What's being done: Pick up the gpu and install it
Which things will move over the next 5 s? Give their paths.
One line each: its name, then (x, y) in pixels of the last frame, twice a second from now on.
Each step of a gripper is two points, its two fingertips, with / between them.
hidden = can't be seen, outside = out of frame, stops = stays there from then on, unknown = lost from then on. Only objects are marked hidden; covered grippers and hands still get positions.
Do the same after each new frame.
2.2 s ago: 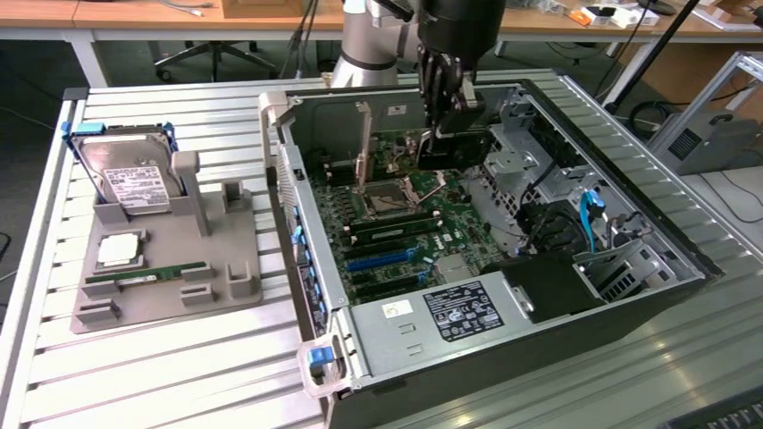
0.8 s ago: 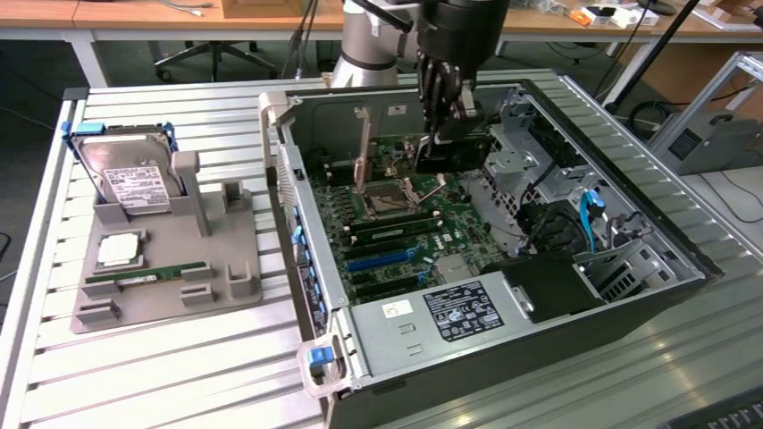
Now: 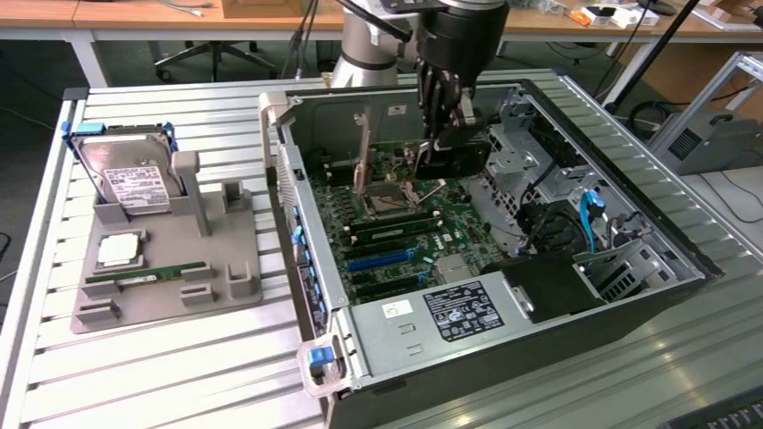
graphics card with black cooler: (423, 161) (423, 163) (423, 165) (423, 167) (423, 169) (423, 171) (423, 172) (423, 174) stops
gripper: (453, 144)/(458, 152) (453, 146)/(458, 154) (453, 147)/(458, 156) (453, 149)/(458, 158) (453, 151)/(458, 159) (453, 152)/(458, 161) (453, 154)/(458, 163) (453, 155)/(457, 164) stops

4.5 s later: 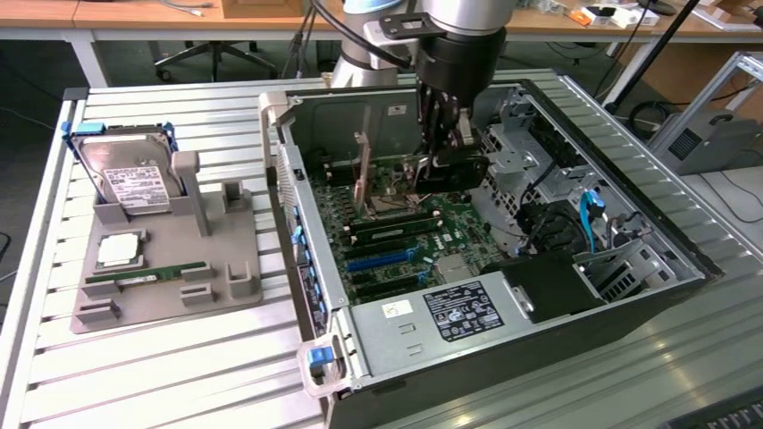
graphics card with black cooler: (422, 178) (422, 179) (422, 180) (422, 182) (422, 184) (422, 184) (422, 186) (422, 188) (422, 191) (422, 196) (422, 200)
gripper: (453, 159)/(457, 168) (453, 161)/(457, 169) (453, 162)/(457, 171) (453, 164)/(457, 173) (452, 166)/(457, 174) (452, 167)/(457, 175) (452, 168)/(457, 177) (452, 169)/(457, 178) (453, 173)/(457, 182) (453, 179)/(457, 188) (453, 183)/(457, 192)

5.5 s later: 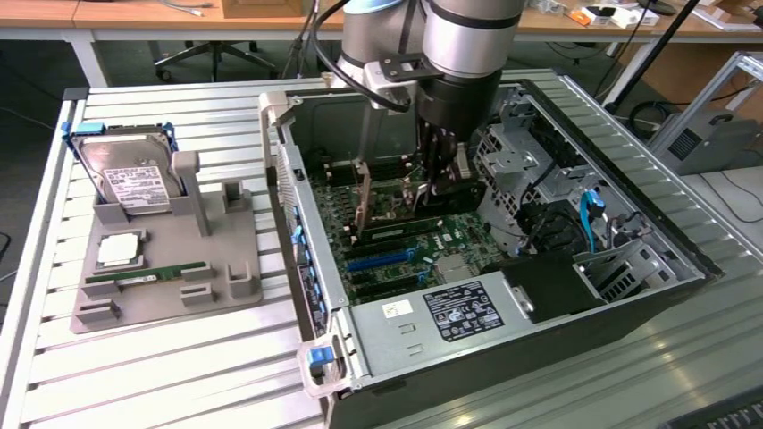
graphics card with black cooler: (421, 201) (421, 203) (421, 204) (421, 205) (419, 207) (419, 209) (418, 211) (417, 212) stops
gripper: (452, 184)/(457, 193) (452, 186)/(457, 194) (452, 186)/(456, 196) (452, 187)/(456, 196) (451, 189)/(455, 198) (450, 190)/(454, 199) (449, 192)/(454, 201) (449, 194)/(453, 203) stops

